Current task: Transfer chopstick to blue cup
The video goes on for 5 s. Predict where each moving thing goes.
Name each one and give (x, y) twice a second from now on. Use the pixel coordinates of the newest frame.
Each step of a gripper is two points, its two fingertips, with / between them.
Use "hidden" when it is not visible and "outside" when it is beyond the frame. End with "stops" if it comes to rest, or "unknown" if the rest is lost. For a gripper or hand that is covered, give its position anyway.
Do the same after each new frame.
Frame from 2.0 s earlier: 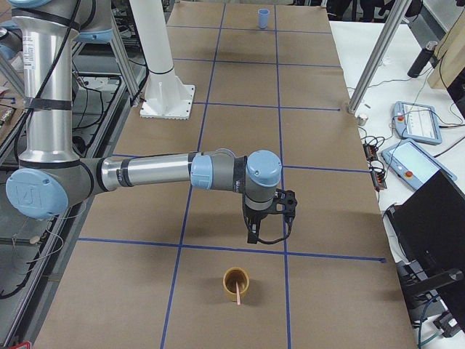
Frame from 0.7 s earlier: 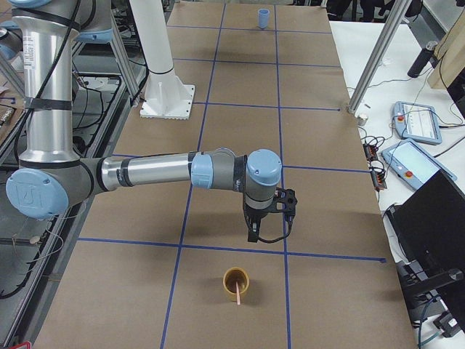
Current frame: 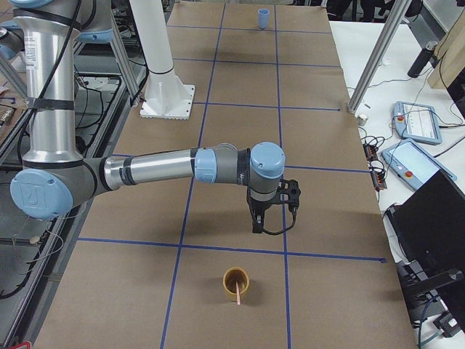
robot's left gripper: outside/(262, 1) outside/(263, 2) outside/(262, 5) (263, 0)/(262, 6) (266, 1)/(266, 6) (266, 2)/(266, 8) (268, 7)/(267, 13) (267, 10)/(266, 15) (265, 10)/(264, 16) (263, 12)/(262, 18) (261, 15)/(261, 19)

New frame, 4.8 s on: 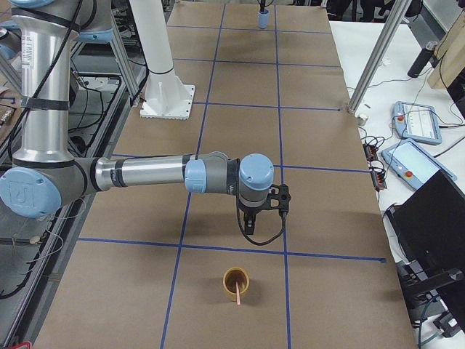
blue cup: (263, 18) (263, 19) (266, 15) (277, 12) (278, 43) (276, 62) (273, 76) (270, 90) (270, 96) stops
robot's left gripper: (262, 14)/(261, 19) (261, 17)/(261, 19) (264, 16)/(264, 16) (275, 9)/(275, 9) (276, 40)/(276, 40) (268, 70)/(268, 71) (263, 86)/(263, 87) (266, 91)/(267, 91) (267, 92)/(267, 92) (267, 84)/(271, 91) (271, 56)/(276, 64)
robot's right gripper: (250, 203)/(248, 229) (249, 203)/(248, 229) (248, 204)/(247, 230) (248, 205)/(246, 230) (248, 204)/(247, 230) (248, 205)/(247, 231) (251, 202)/(250, 228) (251, 202)/(250, 227) (251, 202)/(250, 227) (253, 201)/(253, 226) (252, 214)/(252, 241)

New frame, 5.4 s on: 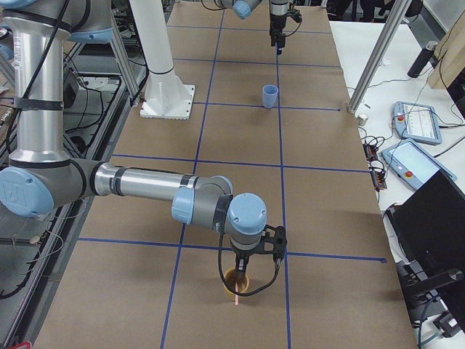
tan wooden cup: (235, 284) (235, 284) (235, 284) (235, 284) (235, 284) (235, 284) (235, 284) hidden hidden hidden (224, 292)
robot's left gripper: (273, 49)/(279, 57) (275, 43)/(281, 49) stops
robot's right gripper: (245, 241)/(241, 270) (241, 259)/(229, 286) (246, 266)/(231, 293) (253, 275)/(238, 302) (257, 278)/(242, 305) (258, 275)/(243, 302) (249, 281)/(232, 308) (247, 290)/(230, 318) (248, 292)/(231, 320) (247, 295)/(236, 313) (250, 297)/(248, 300)

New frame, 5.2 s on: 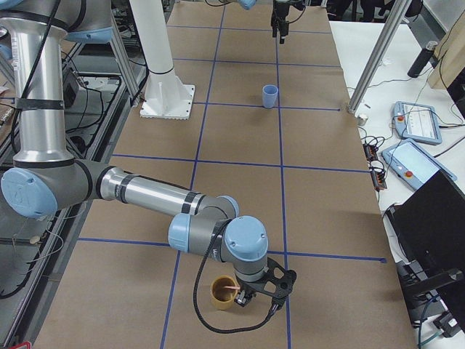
pink chopstick: (232, 288) (237, 288) (249, 284) (275, 273) (300, 240) (321, 162) (319, 119) (303, 98) (287, 76) (280, 76) (276, 78)
robot's left gripper: (274, 40)/(281, 46) (274, 40)/(281, 47) (274, 41)/(280, 47) (274, 41)/(280, 47) (274, 38)/(281, 44) (282, 22)/(287, 28) (287, 7)/(291, 12) stops
robot's right gripper: (255, 291)/(253, 295) (268, 280)/(266, 283) (275, 285)/(273, 288) (283, 282)/(281, 286) (334, 226)/(332, 229) (349, 144)/(349, 146) (337, 91)/(337, 94) (315, 63)/(315, 65) (298, 58)/(298, 60) (292, 62)/(292, 64) (286, 67)/(286, 68)

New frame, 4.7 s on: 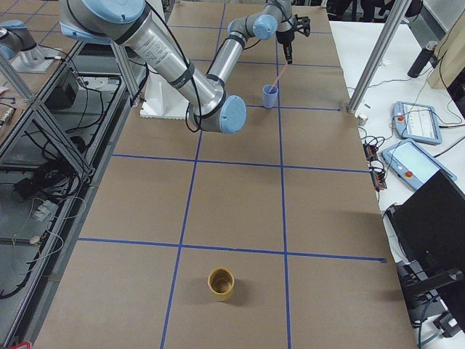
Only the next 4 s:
pink chopstick: (279, 77) (275, 79) (276, 82) (278, 85) stops
robot's left gripper: (287, 3)/(289, 9) (287, 3)/(289, 10) (287, 3)/(289, 10) (286, 3)/(288, 10) (282, 0)/(283, 7) outside outside/(271, 3) outside/(269, 3) outside/(268, 4)
robot's right gripper: (290, 64)/(290, 65) (285, 67)/(285, 69) (283, 65)/(283, 74) (299, 61)/(298, 76) (312, 120)/(315, 137) (291, 192)/(292, 214) (269, 229)/(268, 254) (268, 225)/(265, 250) (270, 219)/(266, 244)

